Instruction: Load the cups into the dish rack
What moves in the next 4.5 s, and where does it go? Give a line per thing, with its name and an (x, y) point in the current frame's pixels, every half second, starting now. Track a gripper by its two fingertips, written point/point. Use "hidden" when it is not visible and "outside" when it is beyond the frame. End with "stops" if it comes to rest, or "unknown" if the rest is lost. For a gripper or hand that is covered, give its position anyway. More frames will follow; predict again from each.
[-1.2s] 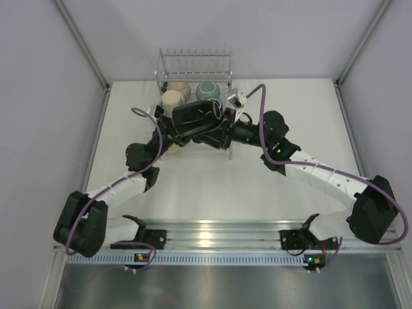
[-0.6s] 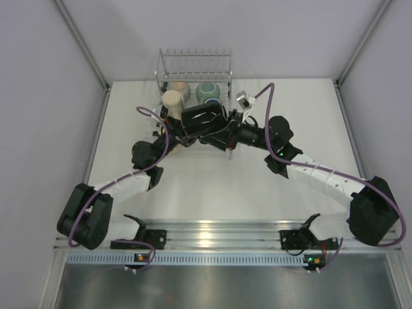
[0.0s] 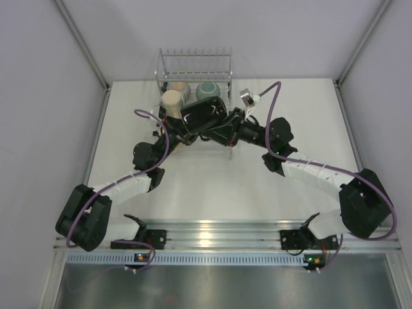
black mug: (203, 115) (210, 117) (219, 109) (220, 106) (214, 120) (208, 129) (208, 132) stops
robot's left gripper: (207, 118)/(206, 117) (212, 122)/(208, 118) (205, 124)/(202, 119) (176, 127)/(183, 118) (150, 135)/(163, 127) (148, 137)/(162, 128) (148, 137)/(162, 128) (148, 137)/(162, 128) (168, 135)/(185, 130) (197, 141)/(213, 146)
robot's right gripper: (201, 133)/(201, 131) (208, 135)/(208, 133) (221, 126)/(221, 124) (224, 110)/(225, 109) (225, 130)/(226, 128) (216, 138)/(217, 136) (219, 140)/(220, 138) (218, 141)/(221, 132) (225, 118)/(246, 106) (249, 137)/(270, 135)

